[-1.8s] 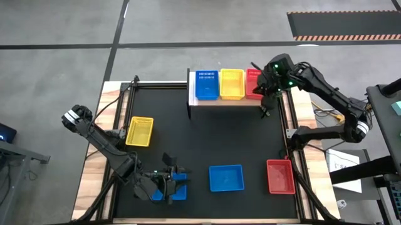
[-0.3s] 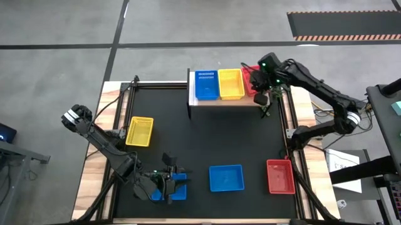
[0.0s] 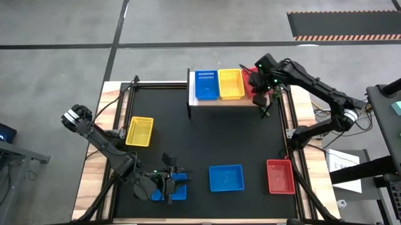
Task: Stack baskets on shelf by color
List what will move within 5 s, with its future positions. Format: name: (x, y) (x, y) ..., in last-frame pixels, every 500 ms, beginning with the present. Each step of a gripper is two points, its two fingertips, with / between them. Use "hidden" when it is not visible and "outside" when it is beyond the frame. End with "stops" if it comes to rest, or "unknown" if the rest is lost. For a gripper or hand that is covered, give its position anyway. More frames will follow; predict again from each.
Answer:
left gripper: (192, 171)/(191, 181) (192, 171)/(191, 181) (192, 171)/(191, 181) (191, 172)/(192, 182) (190, 171)/(191, 181) (189, 168)/(189, 179) (189, 166)/(187, 178) (192, 166)/(187, 178) (195, 167)/(187, 180) (153, 146)/(160, 151) (138, 139)/(149, 141)
right gripper: (251, 86)/(254, 89) (246, 83)/(252, 91) (245, 80)/(248, 91) (247, 101)/(250, 111) (242, 116)/(246, 124) (234, 129)/(241, 134) (227, 140)/(236, 144) (224, 144)/(232, 148) (222, 146)/(228, 152) stops

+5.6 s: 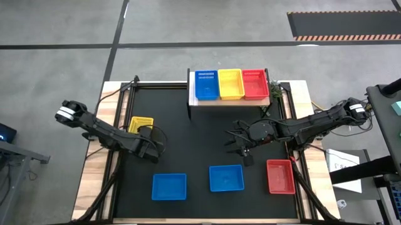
yellow perforated basket: (140, 131) (144, 130) (175, 143) (192, 161) (193, 159) (195, 157) (206, 136) (222, 99) (230, 78) (231, 79) (231, 83)
left gripper: (143, 141)/(148, 142) (146, 137)/(148, 139) (162, 145)/(164, 148) (179, 162)/(179, 164) (181, 160)/(182, 165) (183, 159)/(184, 166) (185, 155)/(184, 165) (183, 148)/(183, 160) (181, 144)/(182, 156) stops
right gripper: (224, 144)/(226, 153) (225, 145)/(227, 153) (225, 148)/(229, 158) (210, 162)/(220, 173) (205, 161)/(212, 168) (201, 160)/(203, 163) (208, 144)/(210, 147) (220, 110)/(222, 112) (225, 89)/(227, 90) (224, 88)/(226, 89) (222, 86)/(227, 92)

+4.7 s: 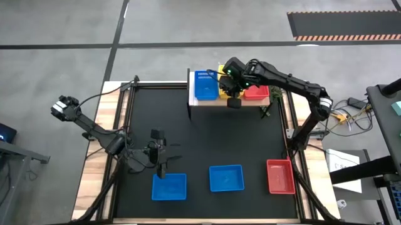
blue plastic basket: (226, 178) (226, 178) (226, 178) (226, 178) (226, 178) (226, 178) (224, 177) (219, 172) (214, 149) (212, 116) (209, 83)
left gripper: (181, 144)/(182, 156) (181, 144)/(182, 156) (182, 145)/(183, 157) (185, 148)/(185, 161) (190, 157)/(190, 170) (195, 168)/(193, 179) (193, 168)/(191, 181) (187, 163)/(185, 177) (180, 154)/(178, 167) (172, 141)/(172, 154) (164, 128)/(167, 142)
right gripper: (223, 88)/(225, 90) (222, 91)/(227, 98) (218, 116)/(225, 125) (218, 148)/(224, 162) (229, 163)/(232, 178) (232, 177)/(239, 186) (227, 186)/(229, 189) (222, 182)/(224, 184) (216, 160)/(219, 161) (210, 128)/(212, 129) (203, 96)/(206, 97)

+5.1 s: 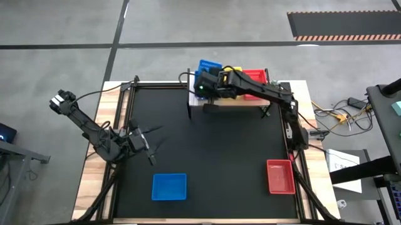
left gripper: (163, 126)/(165, 139) (164, 128)/(167, 141) (165, 129)/(167, 141) (165, 128)/(167, 141) (167, 132)/(170, 145) (173, 149)/(175, 162) (174, 175)/(173, 188) (163, 182)/(162, 192) (160, 184)/(160, 190) (158, 185)/(158, 189) (159, 182)/(160, 189)
right gripper: (202, 89)/(204, 91) (201, 92)/(203, 93) (198, 92)/(205, 96) (194, 95)/(202, 100) (203, 130)/(211, 137) (208, 155)/(215, 165) (210, 162)/(215, 175) (207, 167)/(212, 179) (195, 171)/(199, 183) (183, 175)/(187, 186) (181, 177)/(184, 184)

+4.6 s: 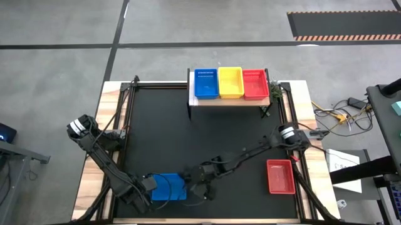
blue plastic basket: (169, 187) (172, 181) (177, 172) (189, 143) (200, 89) (205, 76) (206, 77) (206, 80) stops
left gripper: (157, 186)/(157, 189) (159, 181)/(160, 189) (162, 179)/(163, 191) (172, 180)/(169, 194) (179, 167)/(180, 178) (180, 162)/(182, 172) stops
right gripper: (180, 176)/(184, 187) (181, 177)/(184, 183) (184, 174)/(186, 176) (198, 150)/(200, 152) (203, 101)/(205, 103) (206, 86)/(207, 89) (206, 86)/(207, 89) (206, 89)/(208, 92) (206, 86)/(207, 93) (206, 93)/(209, 104) (221, 149)/(230, 159)

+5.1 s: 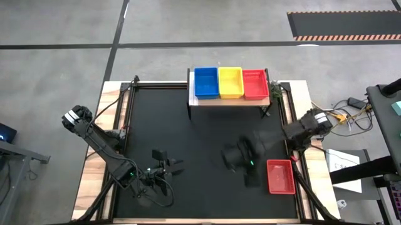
red solid-walled basket: (281, 176) (281, 176) (274, 173) (268, 170) (244, 136) (234, 93) (248, 70) (256, 75) (258, 79) (256, 82) (256, 83)
right gripper: (224, 162)/(236, 171) (263, 174)/(276, 178) (267, 176)/(274, 178) (271, 178)/(273, 178) (246, 146)/(249, 146) (232, 105)/(235, 106) (246, 83)/(248, 84) (252, 87)/(254, 89) (252, 91)/(255, 92) (250, 92)/(256, 94) (248, 109)/(254, 112)

